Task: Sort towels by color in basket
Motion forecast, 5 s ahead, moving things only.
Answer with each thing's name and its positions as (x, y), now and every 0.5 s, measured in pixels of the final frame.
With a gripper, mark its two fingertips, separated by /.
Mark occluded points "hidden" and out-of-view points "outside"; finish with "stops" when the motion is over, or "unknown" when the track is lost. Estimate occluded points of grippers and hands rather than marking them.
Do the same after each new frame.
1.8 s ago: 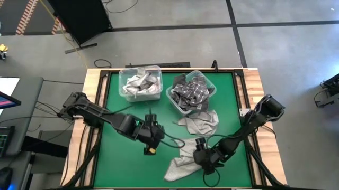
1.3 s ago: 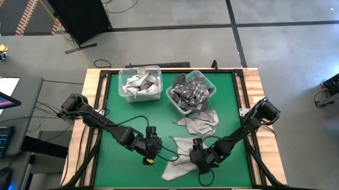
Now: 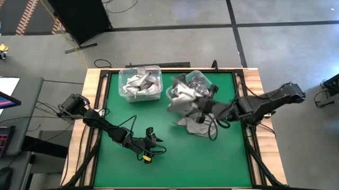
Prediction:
light grey waffle towel: (183, 100) (169, 89) (155, 79) (144, 78) (141, 78) (142, 79) (144, 79) stops
robot's left gripper: (164, 142)/(163, 152) (163, 142)/(163, 152) (160, 126)/(163, 135) (159, 131)/(161, 140) (158, 134)/(160, 143) (158, 134)/(160, 143) (158, 136)/(160, 145) (148, 109)/(153, 117) (139, 78)/(144, 84) (142, 73)/(147, 78) (141, 83)/(146, 86)
robot's right gripper: (191, 99)/(192, 98) (182, 82)/(183, 81) (166, 76)/(166, 75) (150, 71)/(150, 70) (149, 74)/(149, 74) (149, 79)/(150, 76) (150, 80)/(153, 71) (168, 92)/(169, 83) (189, 123)/(188, 112) (195, 139)/(195, 128) (198, 138)/(200, 127)

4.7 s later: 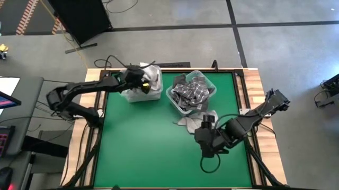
light grey towel: (200, 123) (200, 123) (200, 123) (197, 123) (193, 126) (185, 133) (177, 140) (174, 138) (174, 136) (170, 125) (155, 101)
robot's left gripper: (142, 78)/(148, 82) (141, 81)/(146, 85) (141, 73)/(146, 77) (146, 82)/(149, 88) (154, 103)/(154, 111) (165, 128)/(162, 137) (174, 131)/(171, 144) (178, 132)/(174, 146) (178, 131)/(177, 138) (175, 129)/(174, 133) (153, 91)/(154, 94)
robot's right gripper: (196, 140)/(197, 129) (201, 136)/(203, 126) (204, 133)/(207, 124) (201, 130)/(204, 122) (196, 133)/(198, 126) (192, 134)/(192, 133) (181, 141)/(181, 139) (175, 140)/(175, 138) (173, 137)/(173, 134) (176, 139)/(175, 129) (181, 135)/(183, 123)

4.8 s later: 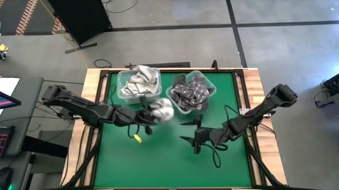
light grey towel: (162, 110) (146, 87) (141, 80) stops
robot's left gripper: (164, 109)/(164, 113) (142, 73)/(144, 75) (139, 77)/(141, 79) (140, 85)/(142, 86) (137, 80)/(143, 84) (131, 78)/(137, 83) (138, 80)/(144, 87) (142, 83)/(149, 89) (140, 79)/(147, 85) (127, 80)/(133, 88) (140, 102)/(141, 113)
robot's right gripper: (180, 137)/(181, 124) (183, 136)/(184, 124) (184, 138)/(185, 126) (185, 139)/(186, 127) (185, 139)/(187, 127) (189, 135)/(190, 123) (200, 132)/(202, 120) (205, 136)/(207, 124) (207, 137)/(209, 125) (218, 132)/(218, 119) (227, 122)/(226, 108)

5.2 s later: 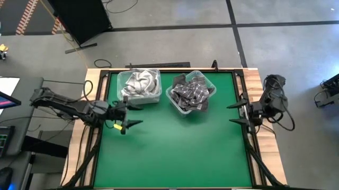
robot's left gripper: (143, 109)/(143, 120) (143, 115)/(142, 127) (141, 118)/(139, 129) (140, 120)/(139, 130) (140, 120)/(139, 131) (139, 121)/(137, 131) stops
robot's right gripper: (229, 120)/(227, 108) (227, 116)/(227, 104) (216, 111)/(218, 102) (214, 101)/(218, 94) stops

